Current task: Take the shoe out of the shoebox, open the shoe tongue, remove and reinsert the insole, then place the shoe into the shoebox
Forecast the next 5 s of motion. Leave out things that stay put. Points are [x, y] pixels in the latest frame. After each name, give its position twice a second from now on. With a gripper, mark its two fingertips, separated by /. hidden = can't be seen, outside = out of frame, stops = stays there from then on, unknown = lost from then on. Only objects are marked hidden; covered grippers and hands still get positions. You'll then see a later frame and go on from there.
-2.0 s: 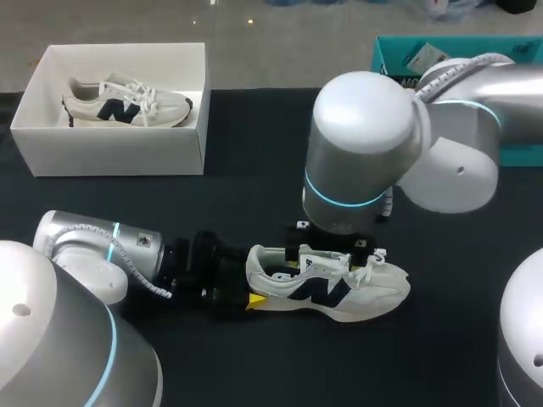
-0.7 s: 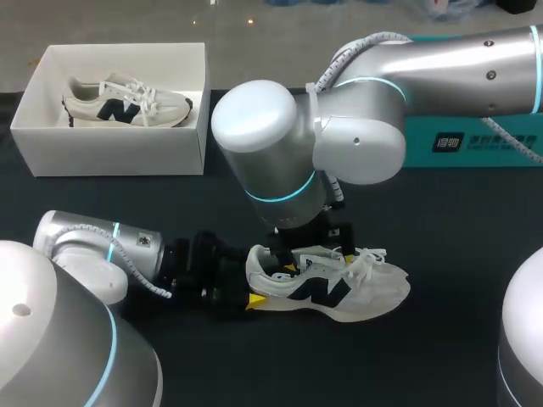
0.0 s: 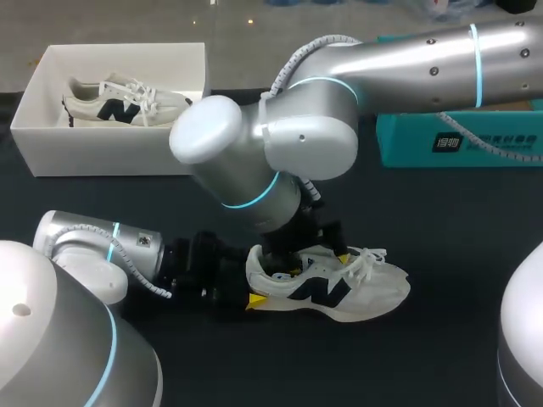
robot's right gripper: [308, 272]/[342, 262] [328, 261]/[345, 253] [340, 253]/[341, 253] [345, 251]/[347, 251] [352, 254]/[354, 253] [357, 253]/[358, 253] [366, 254]/[368, 255] [372, 256]/[373, 257] [379, 261]/[386, 264] [382, 263]/[402, 274] [390, 264]/[414, 277]

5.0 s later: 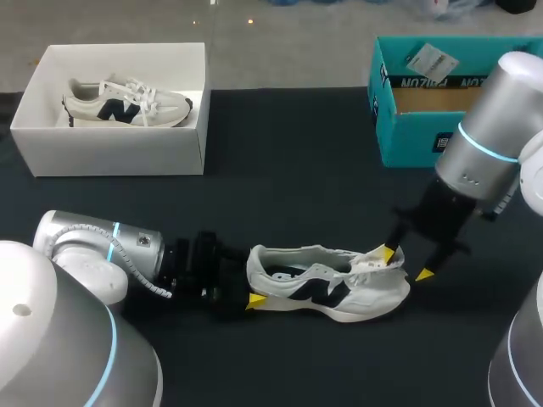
robot's right gripper: [390, 264]/[414, 277] [389, 222]/[433, 245] [360, 218]/[407, 223] [360, 237]/[399, 218] [339, 244]/[357, 215] [327, 232]/[327, 231] [317, 246]/[317, 246] [312, 254]/[312, 254] [310, 252]/[310, 252] [307, 261]/[307, 261] [318, 278]/[318, 278]

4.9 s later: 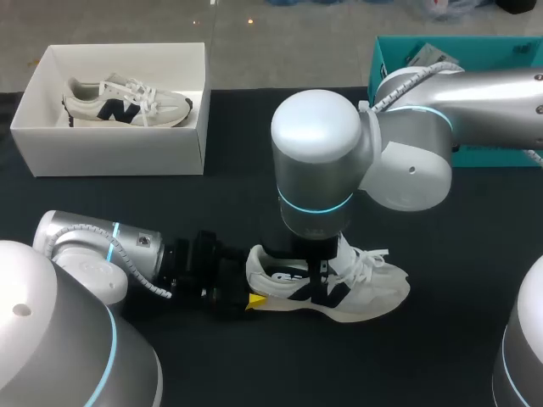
robot's right gripper: [317, 274]/[317, 274] [311, 275]/[311, 275] [311, 285]/[311, 285] [310, 282]/[310, 278] [309, 290]/[313, 274] [311, 296]/[315, 280] [316, 289]/[317, 287] [312, 278]/[313, 277] [318, 267]/[318, 266] [309, 268]/[311, 257] [305, 272]/[309, 254]

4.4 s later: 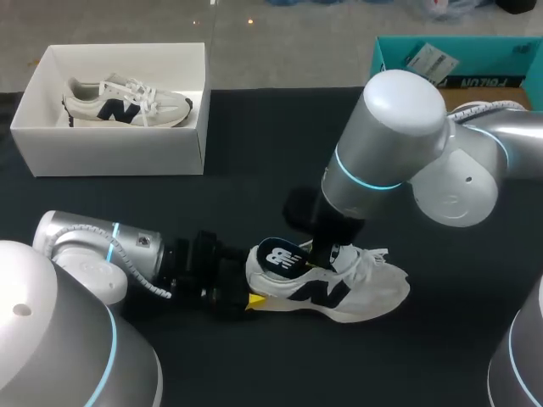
black insole with white logo: [320, 276] [319, 277] [319, 278] [317, 277] [311, 265] [293, 242] [289, 206] [292, 185] [294, 174] [317, 142] [349, 132]
robot's right gripper: [312, 266]/[313, 260] [306, 272]/[310, 254] [294, 272]/[299, 249] [295, 266]/[296, 265] [297, 241]/[297, 241] [277, 210]/[277, 209] [279, 174]/[279, 173] [285, 159]/[285, 158] [289, 153]/[289, 152] [317, 103]/[317, 103] [351, 95]/[351, 95]

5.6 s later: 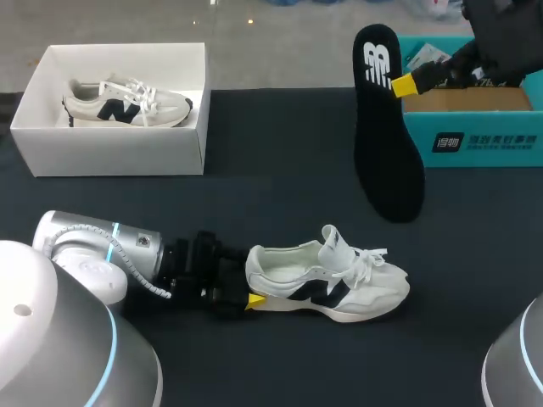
black insole with white logo: [387, 129] [404, 123] [422, 116] [440, 110] [435, 120] [423, 143] [409, 156] [402, 161] stops
robot's right gripper: [395, 90]/[395, 90] [404, 95]/[405, 95] [437, 80]/[437, 80] [458, 61]/[459, 61] [449, 72]/[450, 72] [442, 92]/[442, 92] [422, 111]/[423, 111] [416, 113]/[416, 113] stops

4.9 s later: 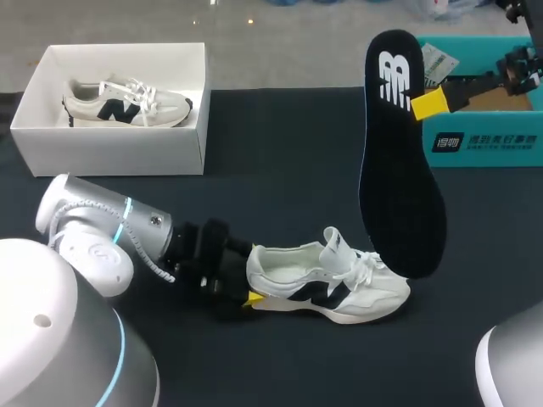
robot's left gripper: [264, 263]/[262, 299] [262, 260]/[257, 294] [263, 253]/[258, 289] [259, 248]/[253, 284] [260, 247]/[253, 285] [260, 246]/[255, 284] [259, 246]/[254, 284] [264, 242]/[257, 281] [278, 225]/[274, 262] [296, 225]/[291, 259] [311, 228]/[305, 260]

